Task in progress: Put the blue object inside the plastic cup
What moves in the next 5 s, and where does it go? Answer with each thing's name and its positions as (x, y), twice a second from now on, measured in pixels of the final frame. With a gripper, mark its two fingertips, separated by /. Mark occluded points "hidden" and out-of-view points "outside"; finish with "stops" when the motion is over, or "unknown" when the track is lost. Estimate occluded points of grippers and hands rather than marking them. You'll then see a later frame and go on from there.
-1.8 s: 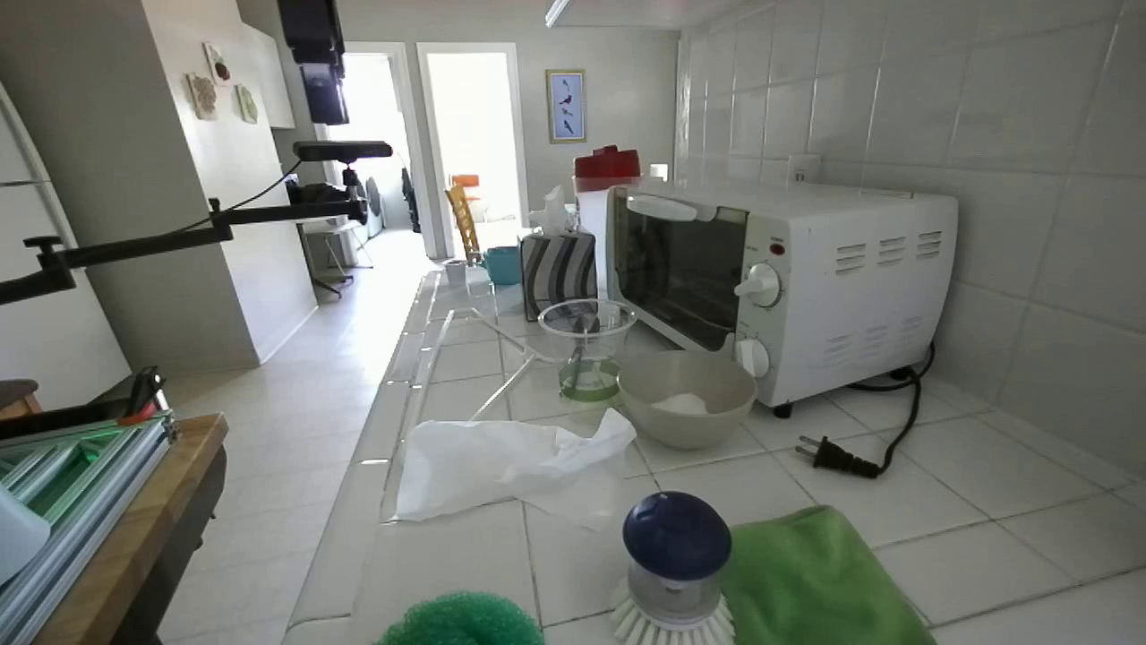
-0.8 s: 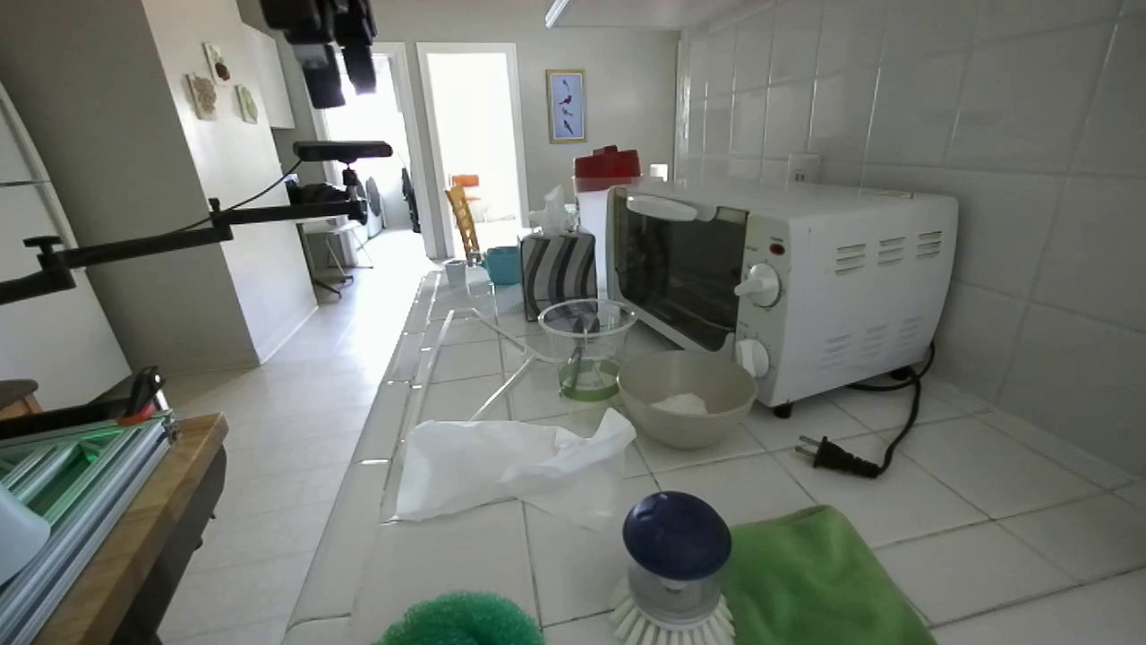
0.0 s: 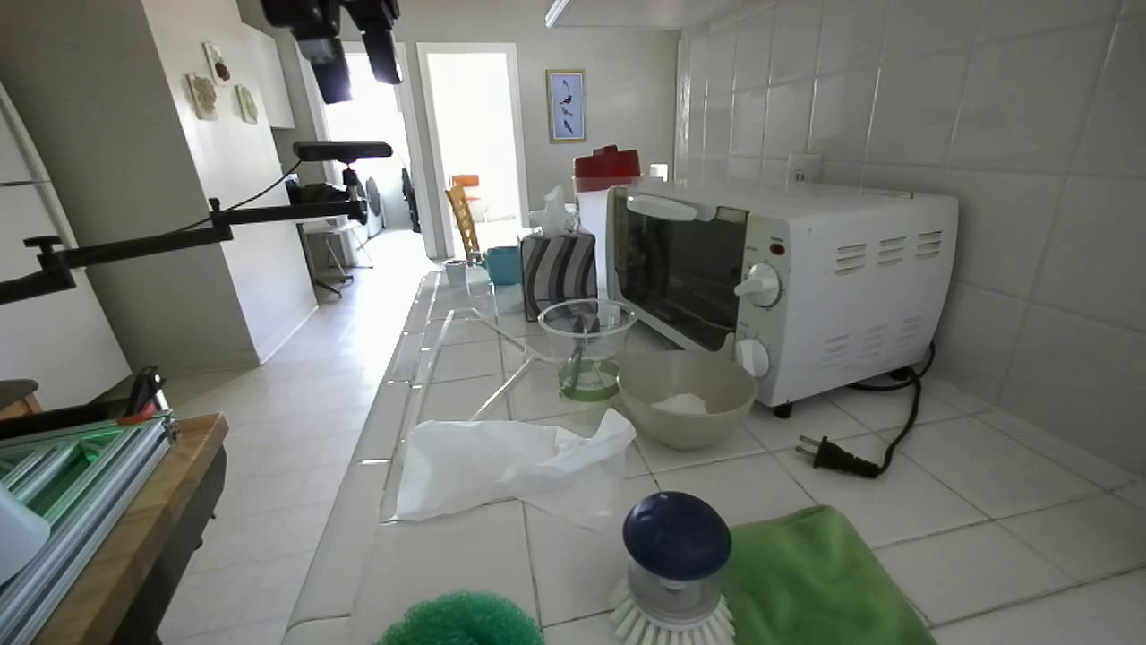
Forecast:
gripper: (345, 102)/(389, 85) (298, 119)/(367, 87) (296, 147)/(374, 102) (306, 160)/(386, 116) (359, 225)/(435, 177) (382, 355)/(473, 262) (375, 398)/(459, 293) (411, 408)/(472, 302) (522, 472)/(533, 350) (609, 486)/(579, 361) (637, 524)/(598, 386)

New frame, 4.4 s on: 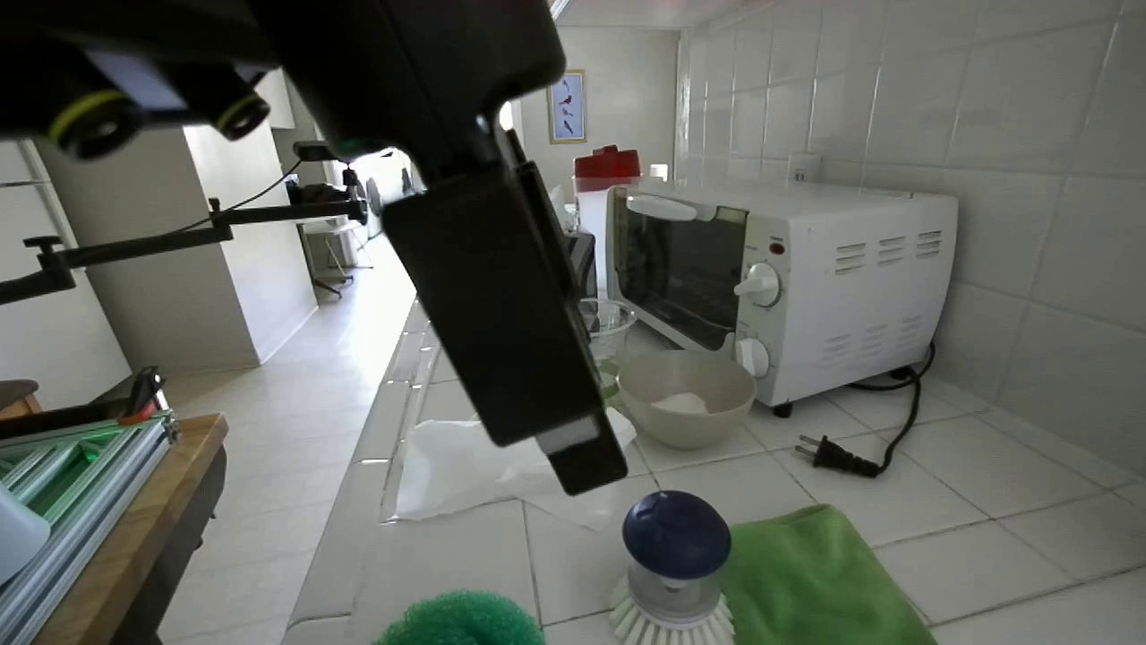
blue-topped dish brush: (675, 572) (675, 572) (675, 572) (675, 572) (675, 572) (675, 572) (675, 572) (675, 572) (676, 567) (678, 562) (671, 467)
gripper: (596, 478)/(571, 356) (637, 524)/(598, 386) (648, 579)/(607, 420) (709, 592)/(648, 435) (724, 582)/(667, 441) (704, 601)/(660, 463) (699, 594)/(657, 462) (691, 600)/(650, 468) (682, 592)/(654, 498) (684, 587)/(658, 501) (674, 420)/(640, 366)

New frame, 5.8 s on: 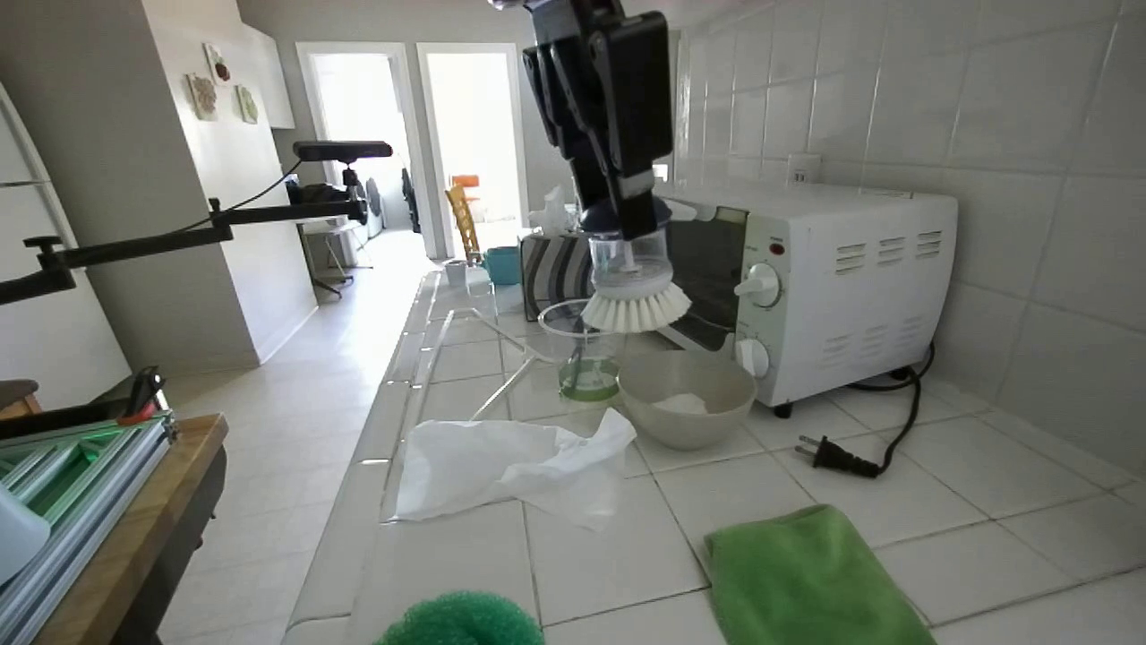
blue-topped dish brush: (632, 269) (632, 260) (631, 252) (629, 245) (614, 261) (609, 268) (602, 275) (593, 282) (596, 288) (595, 298) (595, 310)
gripper: (638, 233)/(602, 213) (663, 192)/(621, 182) (659, 194)/(619, 181) (641, 224)/(605, 207) (628, 247)/(594, 226) (625, 248)/(590, 228) (617, 258)/(583, 238) (607, 263)/(573, 243) (613, 269)/(579, 248) (612, 281)/(579, 260) (611, 293)/(577, 271)

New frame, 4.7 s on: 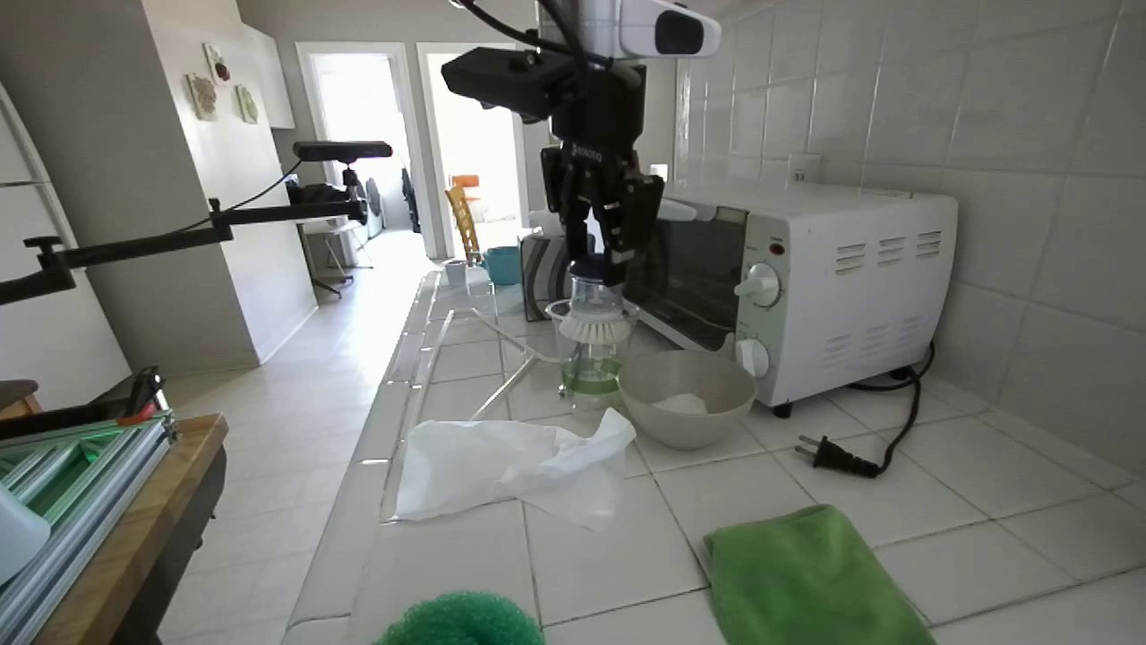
blue-topped dish brush: (595, 301) (593, 313) (590, 321) (587, 327) (584, 333) (584, 341) (584, 346) (585, 349) (585, 353) stops
clear plastic cup: (593, 344) (590, 348) (588, 348) (584, 348) (581, 348) (579, 351) (579, 354) stops
gripper: (612, 283)/(579, 262) (610, 297)/(576, 275) (608, 306)/(574, 283) (603, 307)/(570, 285) (601, 315)/(569, 292) (602, 327)/(569, 303) (602, 335)/(568, 311) (602, 337)/(568, 313) (606, 337)/(565, 310) (615, 335)/(559, 300) (605, 307)/(551, 275)

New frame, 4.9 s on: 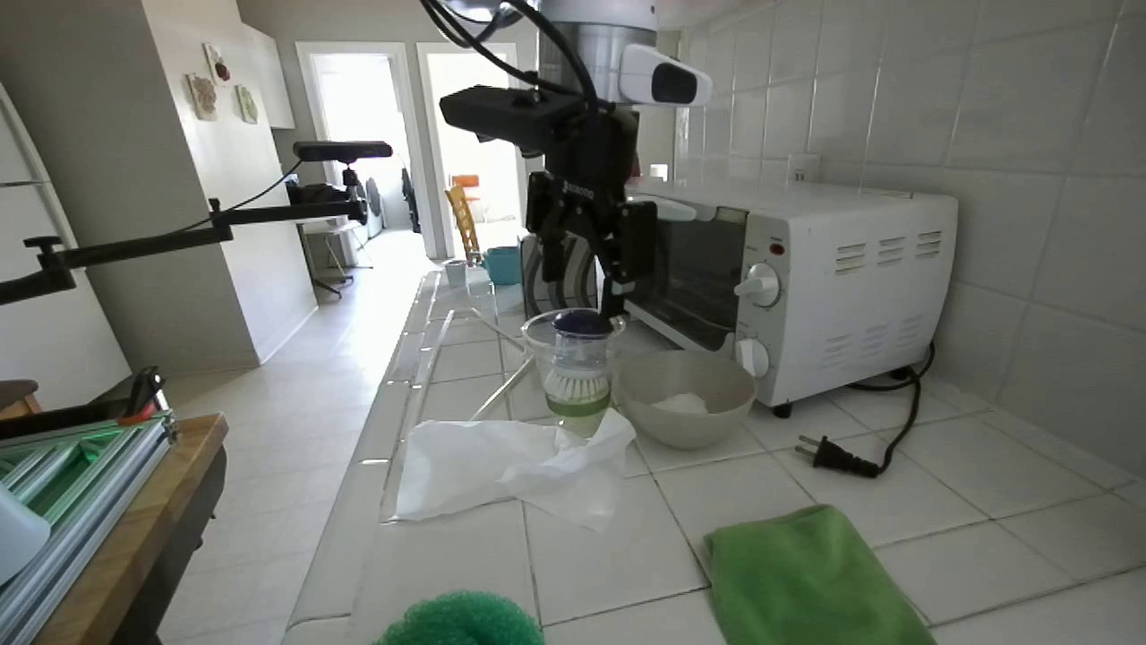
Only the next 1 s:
gripper: (610, 316)/(554, 283) (566, 248)/(521, 219) (530, 233)/(499, 206)

